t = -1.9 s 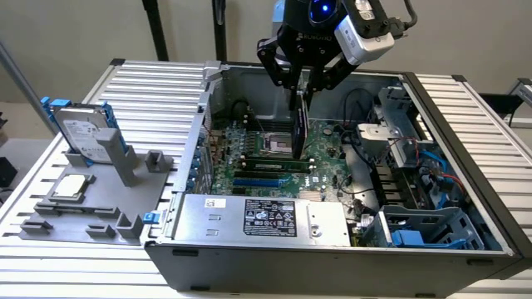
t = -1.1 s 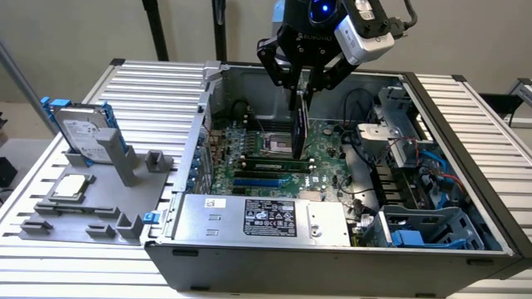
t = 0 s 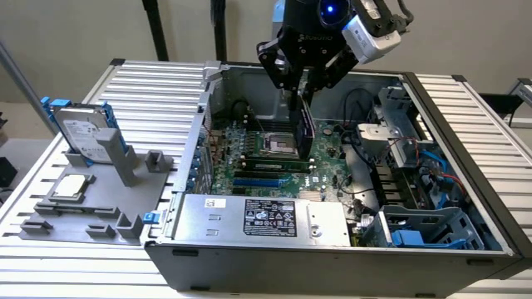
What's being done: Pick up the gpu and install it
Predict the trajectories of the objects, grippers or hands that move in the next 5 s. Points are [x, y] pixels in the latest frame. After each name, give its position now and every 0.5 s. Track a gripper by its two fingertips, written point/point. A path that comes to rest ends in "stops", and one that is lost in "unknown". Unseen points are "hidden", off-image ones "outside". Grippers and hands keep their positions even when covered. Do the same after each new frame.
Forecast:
gripper: [303, 107]/[292, 108] [303, 108]/[292, 109] [302, 108]/[291, 110] [301, 109]/[291, 111] [301, 110]/[291, 113] [300, 111]/[291, 114] [299, 112]/[291, 116] [299, 113]/[291, 118] [298, 114]/[291, 119] [297, 116]/[291, 122] [297, 118]/[292, 124]

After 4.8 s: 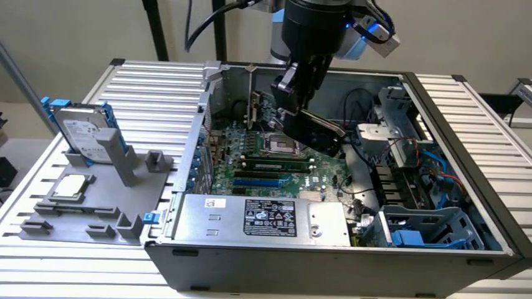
black graphics card: [296, 124] [295, 125] [295, 127] [294, 129] [293, 131] [293, 133] [289, 136] [281, 140] [273, 143] [268, 148] [266, 152]
gripper: [297, 117]/[292, 123] [297, 119]/[292, 125] [296, 121]/[292, 127] [295, 123]/[293, 130] [294, 125]/[293, 132] [293, 127]/[293, 134] [290, 131]/[290, 138] [282, 135]/[281, 142] [273, 139]/[273, 146] [269, 143]/[269, 150] [267, 148]/[267, 156]

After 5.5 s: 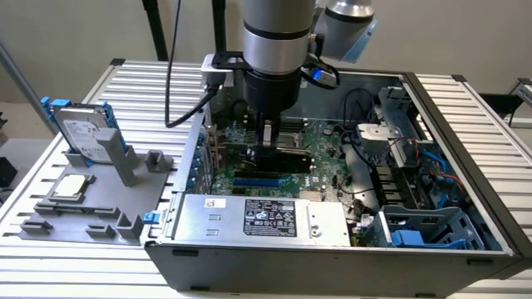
black graphics card: [263, 157] [261, 159] [258, 162] [258, 162] [257, 162] [254, 163] [253, 164] stops
gripper: [265, 153]/[264, 161] [261, 156]/[261, 164] [261, 157]/[260, 165] [261, 158]/[260, 165] [260, 158]/[260, 165] [258, 158]/[257, 166] [257, 160]/[256, 167] [256, 161]/[255, 169] stops

